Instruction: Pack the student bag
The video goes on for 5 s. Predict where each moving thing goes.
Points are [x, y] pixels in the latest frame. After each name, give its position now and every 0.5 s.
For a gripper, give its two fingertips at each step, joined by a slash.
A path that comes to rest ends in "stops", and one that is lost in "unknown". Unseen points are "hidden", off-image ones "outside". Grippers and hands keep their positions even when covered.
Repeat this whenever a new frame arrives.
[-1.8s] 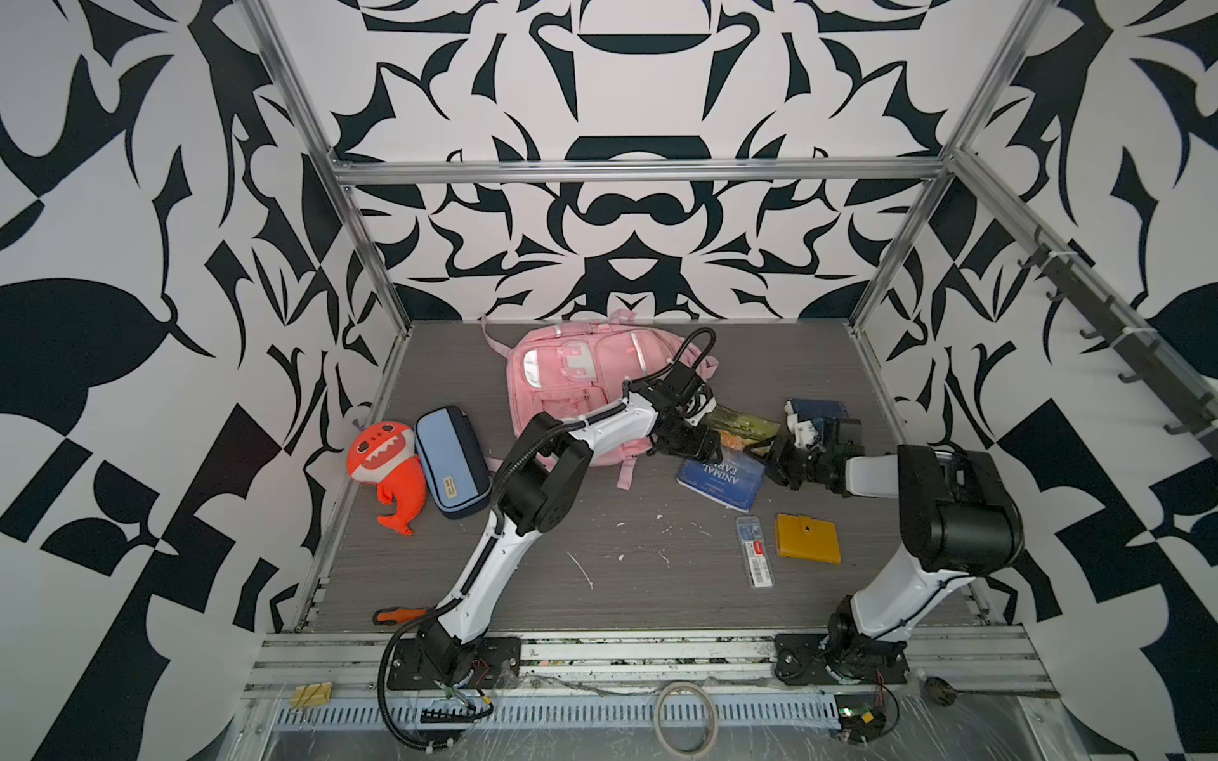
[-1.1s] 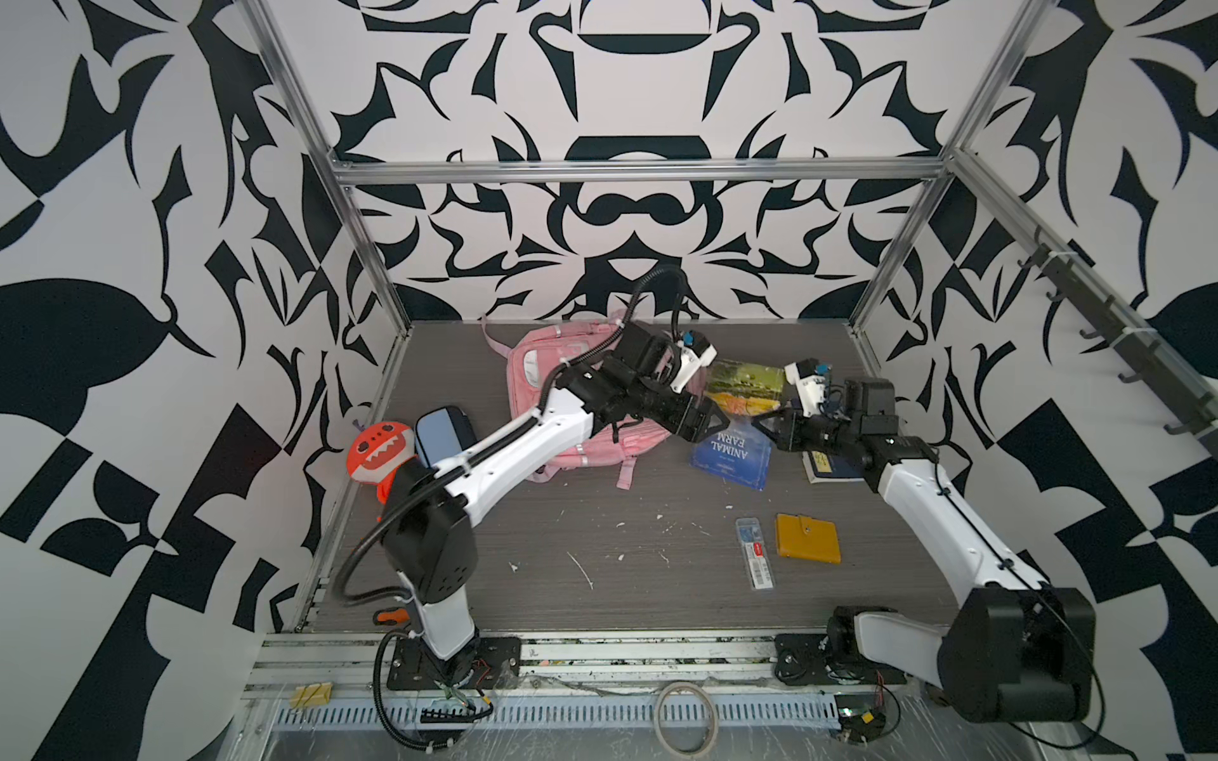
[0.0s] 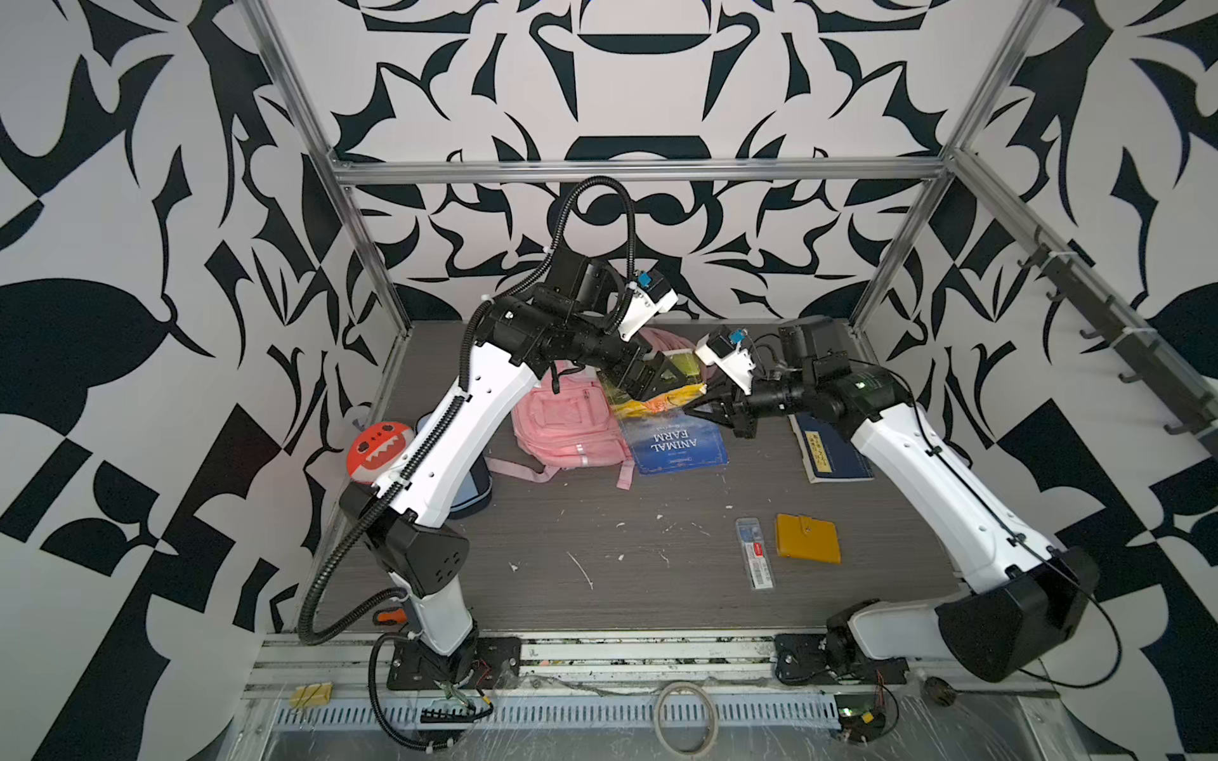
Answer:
pink backpack: [601, 392] [601, 392] [601, 392] [601, 392] [601, 392] [601, 392] [601, 392] [601, 392] [601, 392] [623, 395] [654, 399]
Animal Farm book: [666, 415] [672, 415] [652, 416] [630, 396] [636, 383] [659, 367] [741, 352] [794, 390] [802, 396] [788, 398] [738, 409]
robot's left gripper: [650, 350]/[682, 382] [666, 370]/[682, 386] [645, 385]/[665, 388] [613, 364]/[631, 353] [624, 354]/[637, 338] [619, 348]/[632, 332] [603, 357]/[644, 345] [649, 380]/[687, 382] [664, 394]/[667, 394] [662, 386]/[666, 386] [669, 364]/[671, 364]
robot's right gripper: [684, 407]/[685, 404] [689, 402]/[690, 400] [710, 374]/[727, 351] [719, 413]/[737, 422] [676, 393]/[682, 408] [684, 385]/[684, 385] [795, 342]/[797, 343] [821, 383]/[823, 384] [830, 389]/[833, 390] [820, 396]/[823, 398] [775, 406]/[776, 408]

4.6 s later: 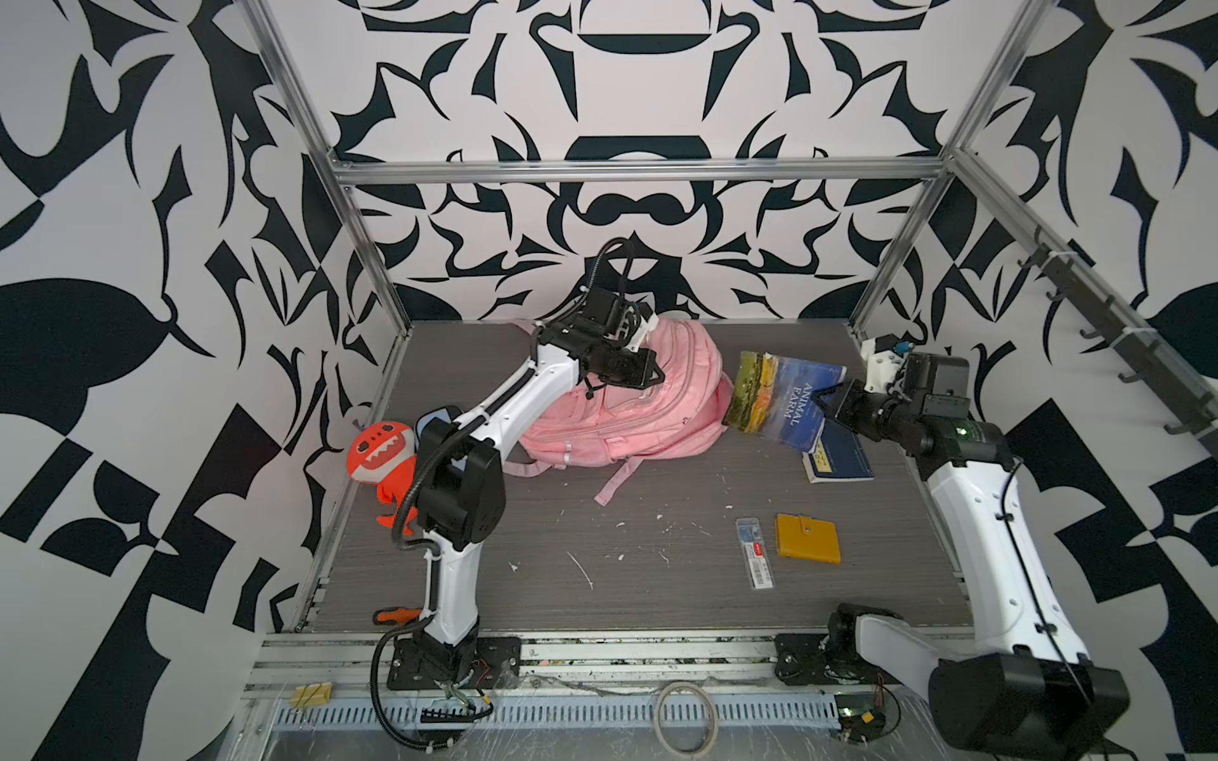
pink backpack: [628, 396] [660, 399] [678, 410] [686, 417] [681, 421] [659, 420] [642, 417] [637, 414] stops
Animal Farm book: [784, 398] [727, 412] [708, 414] hidden hidden hidden hidden hidden hidden hidden hidden
robot's left gripper: [661, 378]/[664, 379] [674, 364]/[676, 364] [681, 376]/[683, 376] [693, 384]/[695, 383] [688, 386]/[690, 385] [674, 406]/[677, 406] [660, 398]/[698, 403] [769, 472]/[810, 481] [768, 477]/[806, 478] [772, 457]/[807, 457] [778, 449]/[805, 447]
robot's right gripper: [813, 394]/[816, 395] [760, 407]/[761, 409] [730, 399]/[731, 400] [713, 416]/[715, 418] [705, 410]/[726, 429] [801, 403]/[832, 431] [834, 428]/[867, 453] [840, 415]/[869, 435] [833, 432]/[858, 450] [828, 457]/[846, 471] [824, 473]/[836, 483]

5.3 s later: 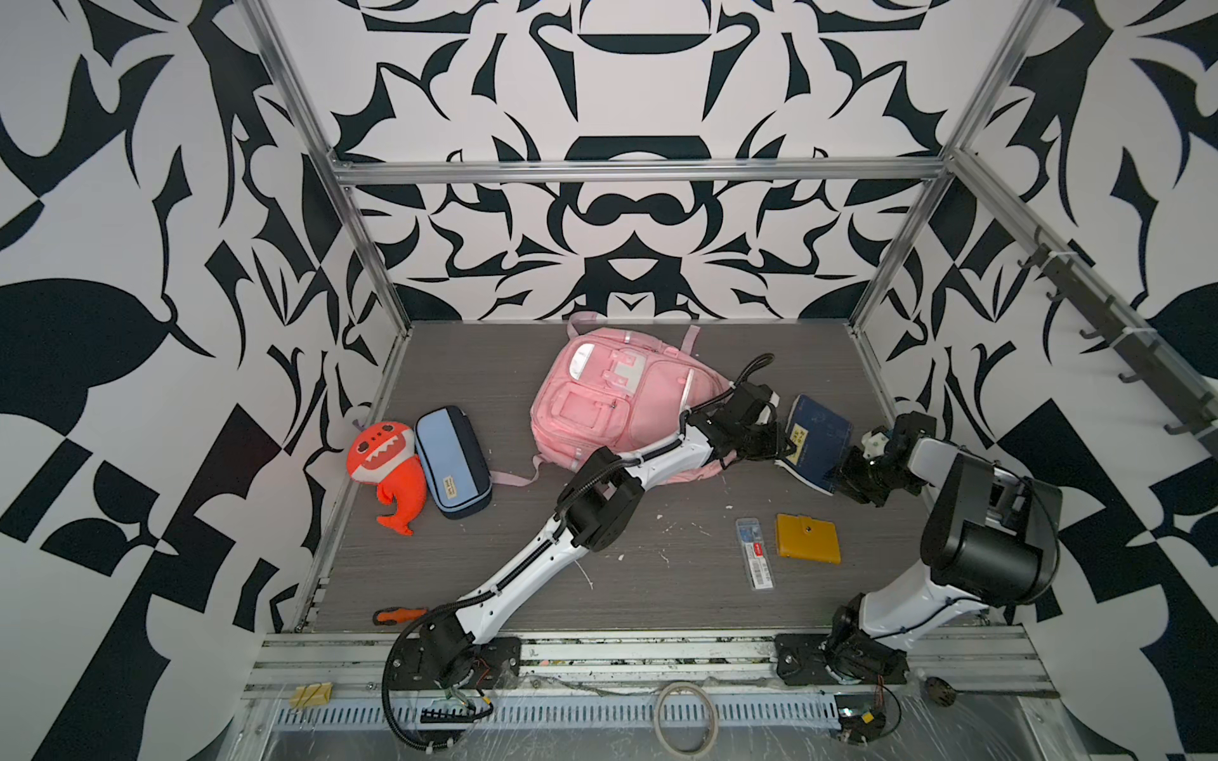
dark blue book with yellow label: [814, 443] [781, 413] [721, 361] [671, 332] [655, 337] [658, 325] [660, 320] [670, 320] [677, 331] [683, 350] [683, 377]
robot's left gripper: [788, 449]/[795, 449] [789, 439]/[793, 438] [721, 332]/[724, 330] [644, 344]/[646, 341] [635, 351]/[636, 348] [640, 343]/[641, 339] [638, 338]/[639, 334] [655, 340]/[656, 337] [660, 350]/[664, 339] [605, 351]/[629, 336] [628, 344]/[646, 344]
robot's right gripper: [823, 477]/[833, 485] [803, 433]/[818, 445] [764, 370]/[783, 384] [718, 375]/[732, 399] [682, 382]/[694, 404] [661, 368]/[668, 386] [655, 358]/[661, 375] [659, 330]/[662, 346] [673, 341]/[673, 342] [703, 357]/[704, 357] [705, 408]/[705, 407]

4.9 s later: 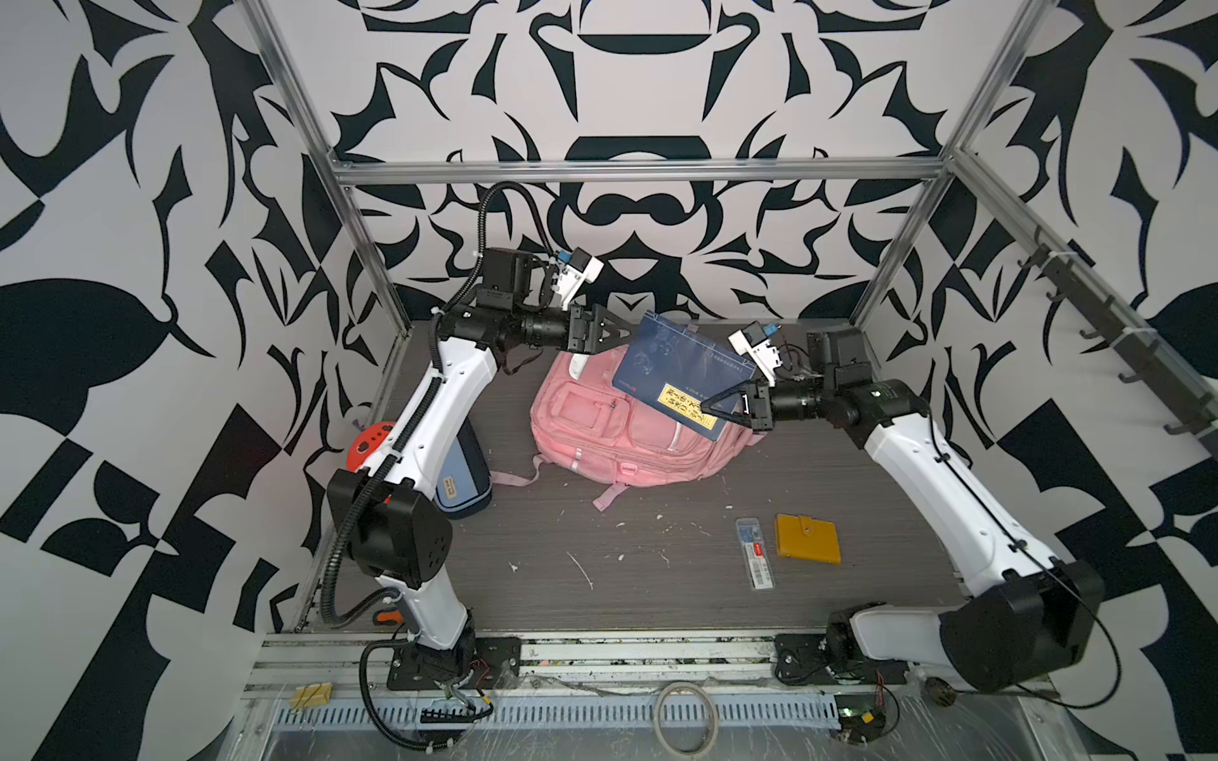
pink backpack: [641, 411] [641, 411] [641, 411] [641, 411] [641, 411] [641, 411] [641, 411] [654, 417] [655, 416] [662, 413] [675, 415]
dark blue book with yellow label: [683, 377] [683, 377] [685, 373] [689, 371] [689, 366] [773, 371] [807, 392] [810, 406] [805, 421] [785, 415] hidden
robot's left gripper: [621, 335]/[640, 336] [649, 371]/[659, 369] [651, 374]/[652, 374] [655, 371]/[656, 370] [656, 365]/[657, 364] [637, 379]/[671, 368] [676, 401]/[712, 400] [697, 415]/[713, 417] [696, 389]/[696, 389] [678, 357]/[678, 357] [687, 341]/[687, 340]
robot's right gripper: [703, 405]/[704, 405] [706, 407]/[706, 406] [709, 395]/[709, 390] [714, 381]/[717, 381] [723, 368]/[723, 368] [791, 373]/[792, 373] [822, 392]/[824, 393] [826, 404]/[829, 405] [821, 425]/[824, 427] [801, 412]/[803, 413] [762, 401]/[763, 402]

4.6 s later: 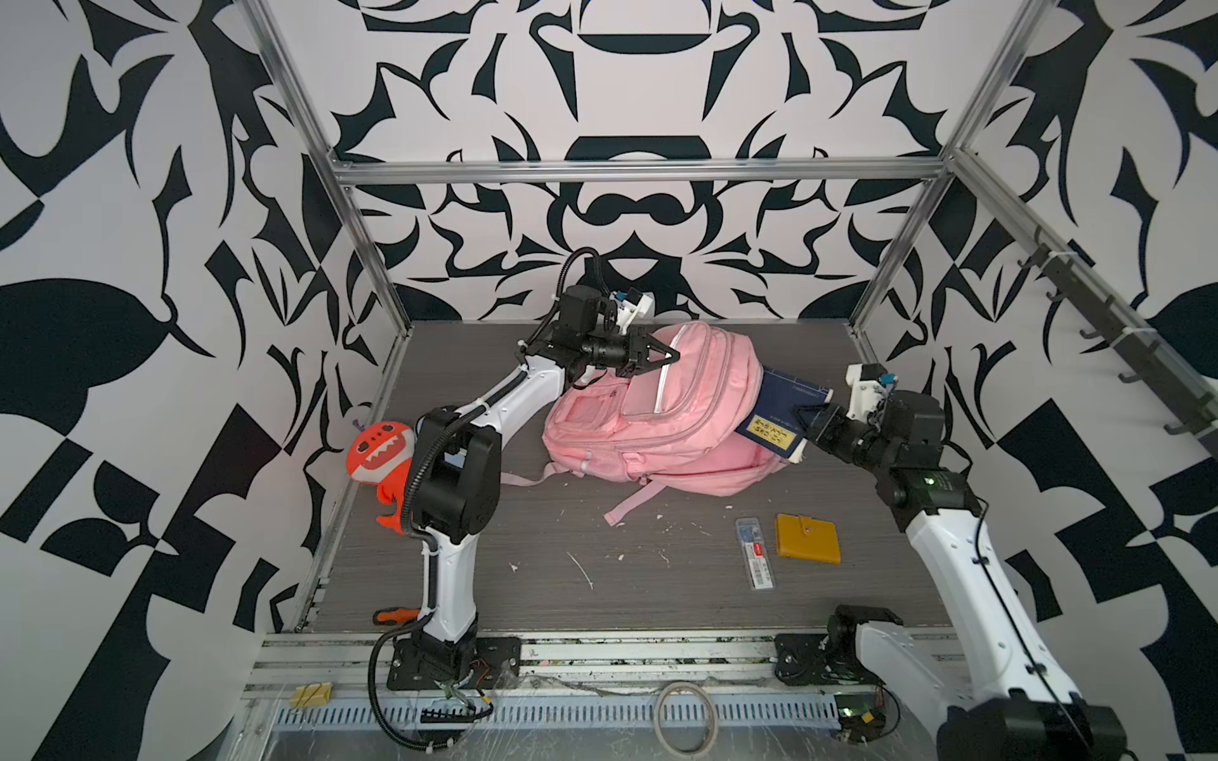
pink backpack: [664, 413] [678, 416] [689, 419] [692, 420] [685, 420] [667, 419] [661, 416] stops
robot's left gripper: [680, 356]/[681, 356] [688, 339]/[689, 339] [693, 340]/[693, 340] [696, 344]/[696, 344] [689, 352]/[690, 352] [693, 375]/[693, 375] [665, 408]/[692, 398] [586, 508]/[620, 494] [589, 486]/[612, 465] [599, 465]/[603, 461] [603, 457]/[603, 457]
robot's right gripper: [792, 408]/[794, 409] [746, 402]/[747, 403] [712, 405]/[713, 407] [688, 405]/[699, 416] [723, 398]/[753, 418] [762, 451]/[801, 470] [746, 460]/[786, 470] [715, 461]/[754, 462] [702, 456]/[741, 454] stops

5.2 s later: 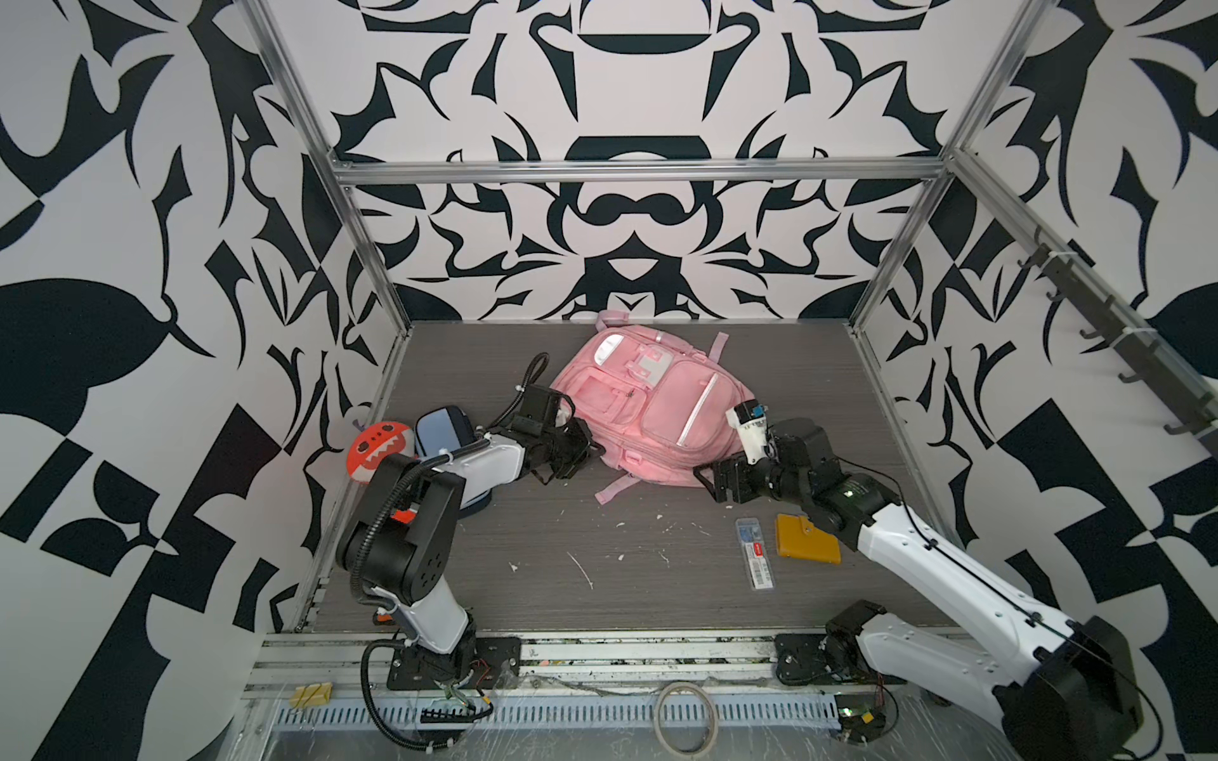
pink backpack: [658, 407] [670, 396] [684, 391] [689, 390] [690, 389] [684, 389] [673, 390] stops
robot's left gripper: [605, 451]/[606, 451] [620, 415]/[621, 414] [639, 397]/[640, 396] [642, 395]/[642, 395] [646, 397]/[646, 397] [649, 394]/[649, 394] [639, 391]/[639, 391] [605, 388]/[605, 387] [581, 425]/[613, 400] [599, 480]/[625, 454] [632, 452]/[643, 436]
robot's right gripper: [694, 470]/[728, 459] [660, 485]/[683, 466] [652, 445]/[676, 434] [662, 436]/[678, 431] [665, 425]/[672, 424] [671, 417]/[673, 417] [708, 427]/[709, 427] [740, 442]/[741, 442] [722, 462]/[724, 461] [668, 465]/[669, 464] [665, 466]/[665, 465]

